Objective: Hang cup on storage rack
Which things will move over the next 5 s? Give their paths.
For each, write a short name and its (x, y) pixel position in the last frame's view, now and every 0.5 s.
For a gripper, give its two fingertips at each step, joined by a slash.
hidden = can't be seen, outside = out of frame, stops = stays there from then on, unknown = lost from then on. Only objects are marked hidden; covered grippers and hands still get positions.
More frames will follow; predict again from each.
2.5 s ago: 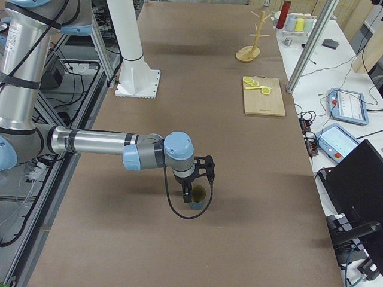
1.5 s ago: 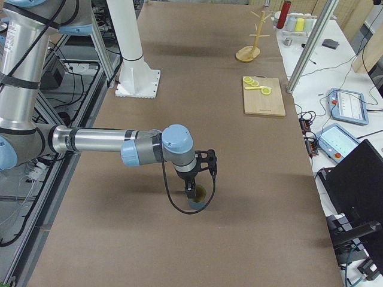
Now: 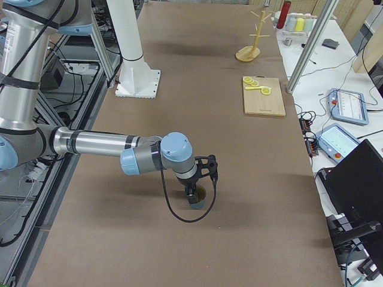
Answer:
dark blue cup with yellow inside: (197, 197) (197, 197) (197, 197) (198, 195) (203, 191) (209, 186) (219, 173) (227, 148) (227, 116) (225, 101) (221, 90)
robot's right gripper: (194, 178)/(196, 199) (198, 185)/(199, 206) (201, 192)/(202, 212) (201, 193)/(202, 210) (200, 202)/(200, 203) (206, 197)/(206, 198) (226, 174)/(225, 175) (231, 147)/(231, 147) (226, 119)/(226, 119) (219, 99)/(219, 100) (212, 88)/(212, 88)

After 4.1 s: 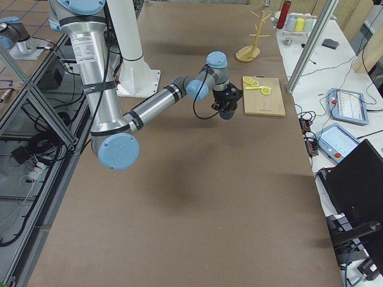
dark blue cup with yellow inside: (227, 110) (224, 99) (221, 89) (218, 80) (217, 80) (216, 79) (215, 79) stops
robot's right gripper: (225, 114)/(225, 114) (218, 97)/(217, 98) (212, 86)/(211, 86) (214, 78)/(214, 78) (214, 76)/(213, 76) (211, 76)/(211, 76) (210, 76)/(210, 76) (212, 75)/(208, 76) (222, 70)/(211, 75) (226, 78)/(216, 86) (232, 96)/(225, 107)

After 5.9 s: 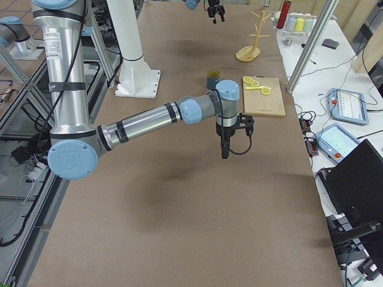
robot's left gripper: (224, 24)/(216, 26) (221, 41)/(213, 43) (221, 56)/(213, 59) (224, 64)/(216, 68) (224, 67)/(215, 71) (222, 68)/(214, 73) (223, 71)/(215, 76) (223, 73)/(216, 77) (223, 74)/(216, 78) stops
robot's right gripper: (225, 143)/(225, 159) (214, 178)/(216, 198) (204, 192)/(205, 214) stops

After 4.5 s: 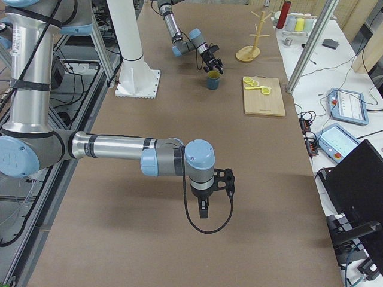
dark blue cup with yellow inside: (213, 80) (213, 80) (213, 80) (213, 79) (214, 79) (215, 78) (221, 69) (228, 60) (243, 48) (258, 37) (264, 31)
robot's left gripper: (223, 75)/(217, 79) (222, 76)/(218, 79) (223, 77)/(218, 80) (222, 78)/(219, 80) (221, 79)/(220, 79) (222, 77)/(222, 77) (221, 74)/(221, 74) (224, 69)/(224, 69) (239, 57)/(239, 56) (253, 48)/(254, 47) (263, 40)/(264, 39)

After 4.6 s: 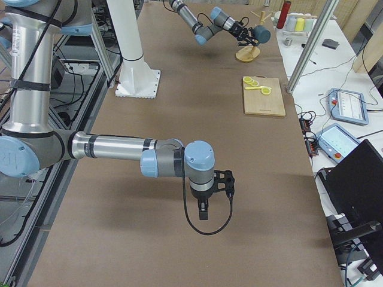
dark blue cup with yellow inside: (262, 34) (265, 30) (267, 26) (267, 24) (267, 23) (265, 24) (264, 25) stops
robot's left gripper: (257, 46)/(258, 45) (264, 39)/(265, 38) (263, 38)/(264, 37) (262, 36)/(263, 36) (261, 35)/(262, 34) (260, 36)/(260, 35) (259, 37)/(260, 37) (257, 41)/(260, 36) (252, 43)/(260, 32) (250, 42)/(258, 31) (249, 42)/(257, 31)

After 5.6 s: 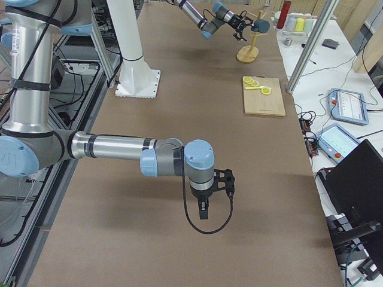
robot's left gripper: (248, 42)/(256, 30) (250, 41)/(257, 29) (247, 37)/(254, 25) (239, 32)/(246, 20) (220, 27)/(224, 17) (214, 27)/(212, 21) (215, 23)/(211, 22) (218, 16)/(213, 20) (220, 5)/(214, 12) (214, 1)/(209, 7) (204, 0)/(202, 5)
robot's right gripper: (204, 193)/(205, 215) (204, 193)/(205, 215) (204, 193)/(205, 215) (203, 194)/(204, 216) (201, 194)/(202, 217) (197, 196)/(198, 218) stops

